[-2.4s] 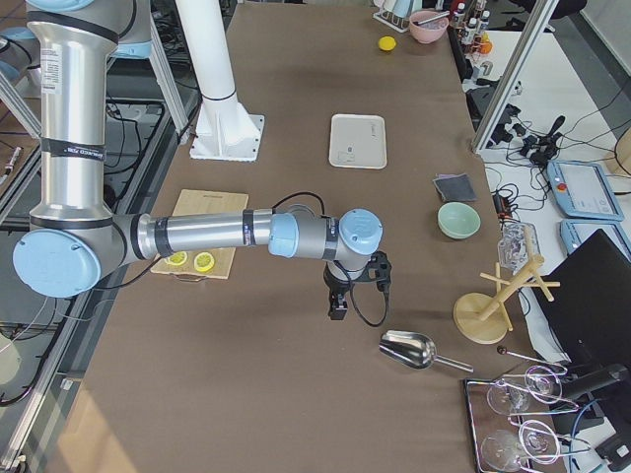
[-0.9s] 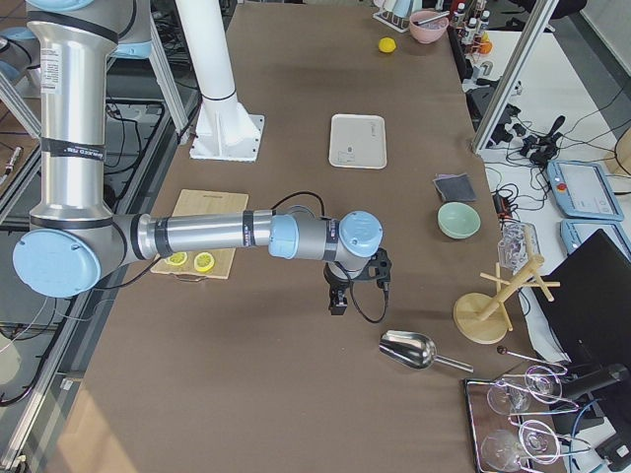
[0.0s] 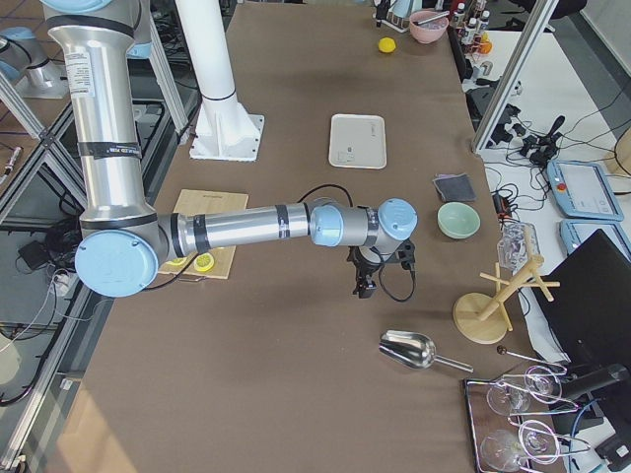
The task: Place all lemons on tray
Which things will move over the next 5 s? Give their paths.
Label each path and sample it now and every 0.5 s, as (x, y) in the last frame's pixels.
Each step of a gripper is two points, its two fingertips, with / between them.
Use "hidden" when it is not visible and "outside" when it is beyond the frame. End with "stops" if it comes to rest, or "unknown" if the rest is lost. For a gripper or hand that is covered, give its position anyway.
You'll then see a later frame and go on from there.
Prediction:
yellow lemon: (386, 44) (386, 44) (386, 44) (386, 44) (386, 44) (387, 45) (388, 48) (389, 51) (385, 59) (374, 82) (366, 100)
robot's left gripper: (383, 24)/(377, 31) (384, 29)/(377, 38) (387, 30)/(381, 39) (388, 31)/(382, 41) (387, 36)/(382, 45) (385, 40)/(380, 49) (383, 47)/(380, 55) (384, 50)/(383, 56) (379, 62)/(381, 66) (364, 90)/(368, 93) (351, 120)/(357, 124)
robot's right gripper: (350, 261)/(356, 291) (351, 260)/(357, 289) (350, 260)/(357, 289) (350, 260)/(357, 290) (350, 260)/(357, 290) (350, 260)/(357, 290) (350, 260)/(357, 290) (351, 259)/(357, 288) (352, 256)/(358, 285) (356, 248)/(362, 276) (358, 244)/(363, 272)

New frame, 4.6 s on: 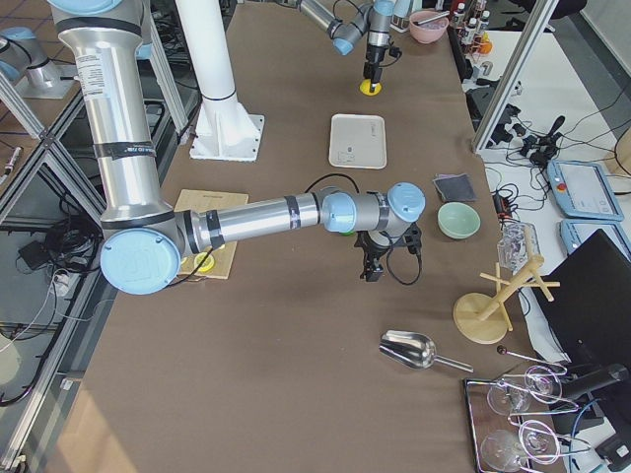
yellow lemon: (371, 88) (365, 103) (359, 118) (357, 125) (357, 125) (357, 125) (357, 125) (357, 125) (357, 125) hidden hidden
green lemon: (347, 227) (347, 227) (347, 227) (347, 227) (347, 227) (347, 227) (347, 224) (349, 215) (351, 203) (362, 167) (363, 161)
robot's left gripper: (360, 98)/(365, 102) (350, 120)/(357, 124) (356, 112)/(364, 116) (375, 79)/(381, 84) (380, 59)/(382, 65) stops
robot's right gripper: (357, 246)/(363, 274) (358, 244)/(363, 272) (364, 232)/(368, 260) (359, 209)/(361, 235) (348, 198)/(350, 220) (344, 210)/(353, 230) (339, 218)/(348, 236) (338, 222)/(343, 234) (345, 200)/(348, 212) (355, 162)/(356, 173) (360, 140)/(359, 151)

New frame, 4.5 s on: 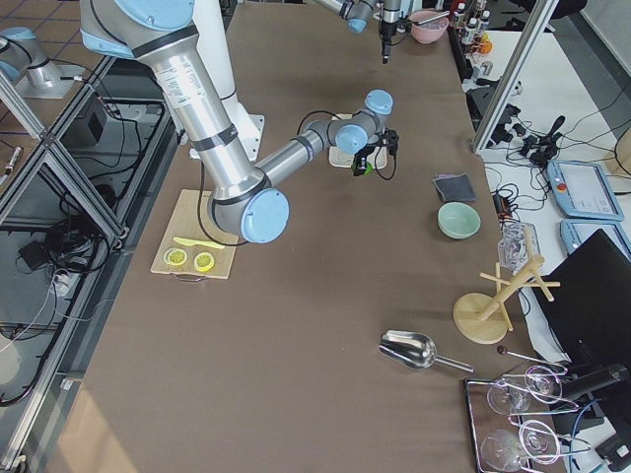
green lemon: (362, 168) (363, 162) (364, 156) hidden hidden hidden hidden (364, 155) stops
robot's left gripper: (381, 57)/(381, 64) (381, 57)/(381, 64) (380, 57)/(381, 64) (381, 57)/(382, 64) (387, 44)/(388, 51) (389, 17)/(389, 23) (378, 1)/(377, 7) outside/(364, 5) outside outside outside
robot's right gripper: (354, 163)/(355, 175) (360, 141)/(359, 151) (362, 133)/(361, 151) (363, 136)/(362, 154) (373, 156)/(372, 176) (381, 189)/(384, 213) (361, 228)/(366, 256) (336, 267)/(342, 298) (327, 287)/(330, 321) (326, 294)/(328, 329) (326, 296)/(327, 330)

